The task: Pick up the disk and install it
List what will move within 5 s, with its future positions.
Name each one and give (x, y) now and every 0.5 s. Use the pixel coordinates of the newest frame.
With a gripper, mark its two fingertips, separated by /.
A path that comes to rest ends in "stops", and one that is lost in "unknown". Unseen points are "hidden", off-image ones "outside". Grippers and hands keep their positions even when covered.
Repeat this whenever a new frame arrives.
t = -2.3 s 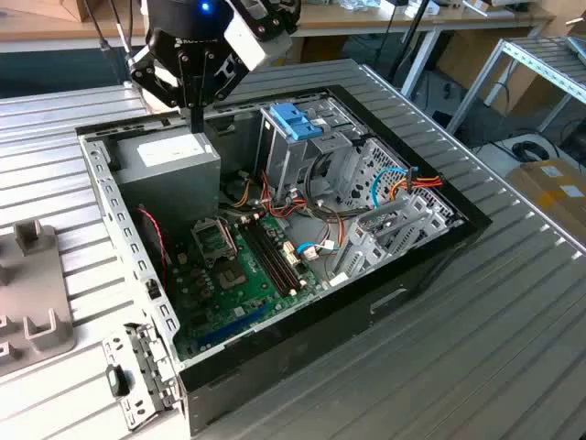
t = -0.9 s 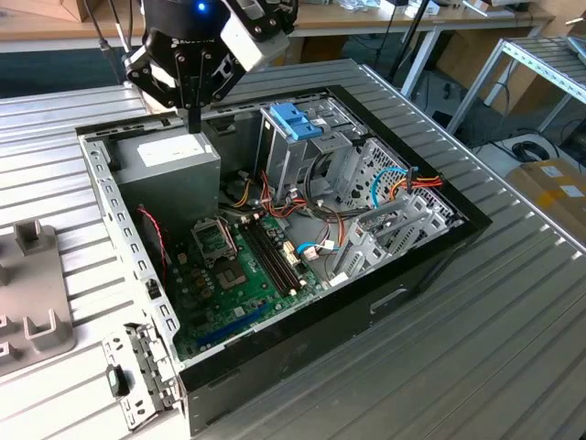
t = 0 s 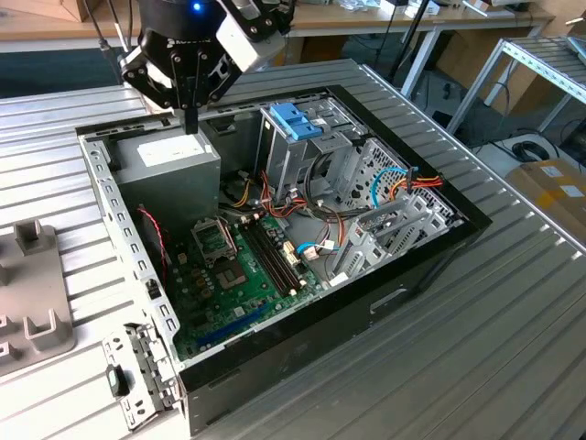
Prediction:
gripper: (195, 134)/(195, 134) (194, 134)/(194, 134) (193, 134)/(193, 134) (192, 135)/(192, 135) (191, 135)/(191, 135) (190, 135)/(190, 135) (188, 135)/(188, 135) (187, 136)/(187, 136) (185, 136)/(185, 136) (183, 137)/(182, 137) (180, 137)/(179, 137)

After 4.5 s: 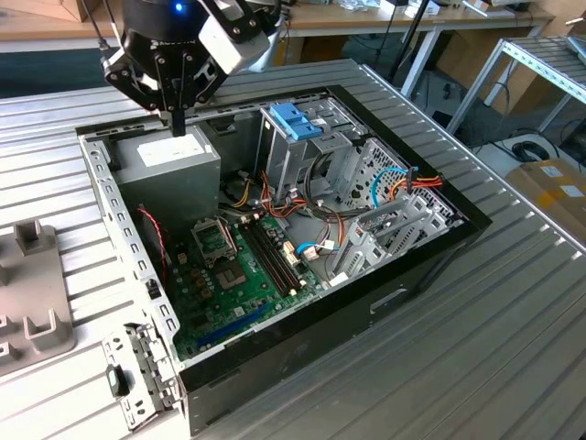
gripper: (183, 137)/(182, 137) (180, 137)/(179, 137) (176, 138)/(176, 138) (174, 139)/(174, 139) (172, 139)/(172, 139) (170, 139)/(170, 139) (167, 140)/(166, 140) (164, 141)/(164, 141) (161, 141)/(161, 141) (159, 142)/(158, 142) (156, 142)/(156, 143)

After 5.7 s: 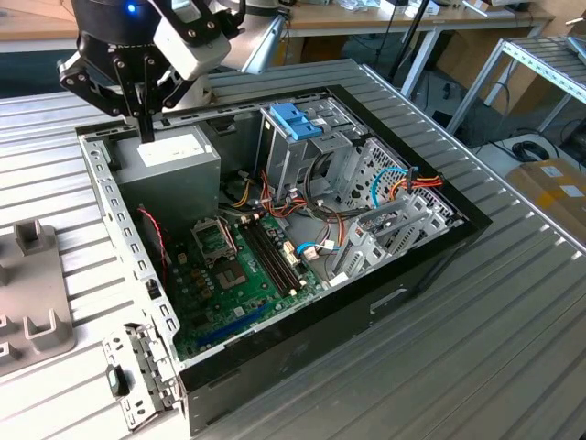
gripper: (152, 143)/(152, 143) (149, 144)/(149, 144) (146, 145)/(146, 145) (143, 145)/(142, 145) (139, 146)/(138, 146) (136, 147)/(136, 147) (134, 147)/(134, 147) (132, 148)/(132, 148) (128, 148)/(128, 148) (126, 149)/(126, 149) (123, 150)/(123, 150)

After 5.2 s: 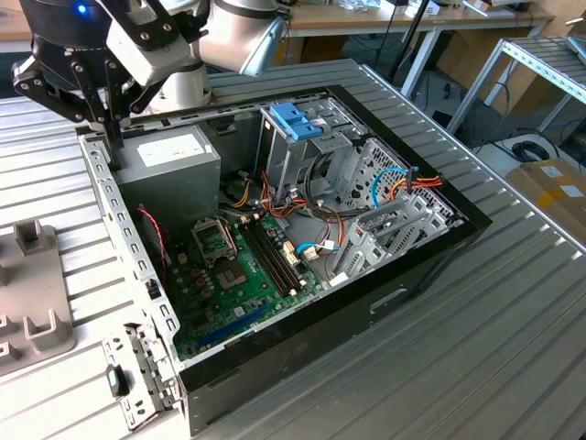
gripper: (122, 150)/(122, 150) (117, 151)/(117, 151) (113, 152)/(112, 152) (110, 152)/(110, 152) (107, 153)/(107, 153) (104, 154)/(104, 154) (101, 154)/(101, 154) (97, 155)/(97, 155) (95, 156)/(94, 156) (91, 157)/(91, 157) (87, 157)/(87, 157)

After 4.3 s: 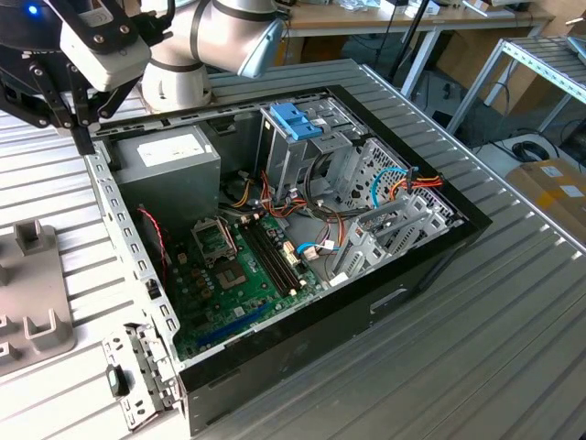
gripper: (92, 156)/(92, 156) (88, 157)/(88, 157) (84, 158)/(84, 158) (80, 159)/(80, 159) (76, 160)/(76, 160) (74, 160)/(74, 160) (72, 161)/(72, 161) (69, 161)/(69, 161) (65, 162)/(65, 162) (62, 163)/(61, 163) (56, 164)/(56, 164)

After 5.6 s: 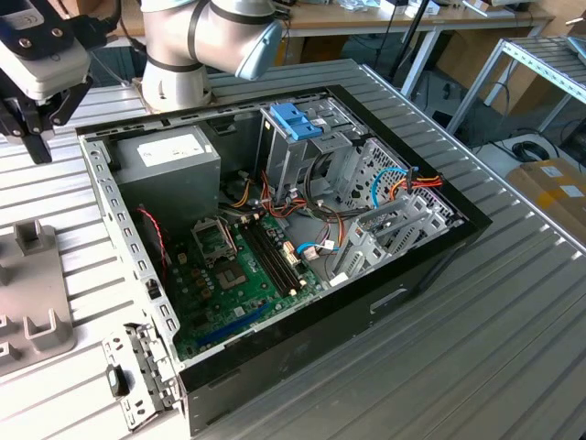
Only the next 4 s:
gripper: (50, 165)/(50, 166) (44, 167)/(44, 167) (38, 168)/(37, 168) (34, 169)/(34, 169) (32, 170)/(32, 170) (25, 173)/(24, 173) (16, 176)/(16, 176) (10, 177)/(10, 177) (4, 179)/(4, 179)

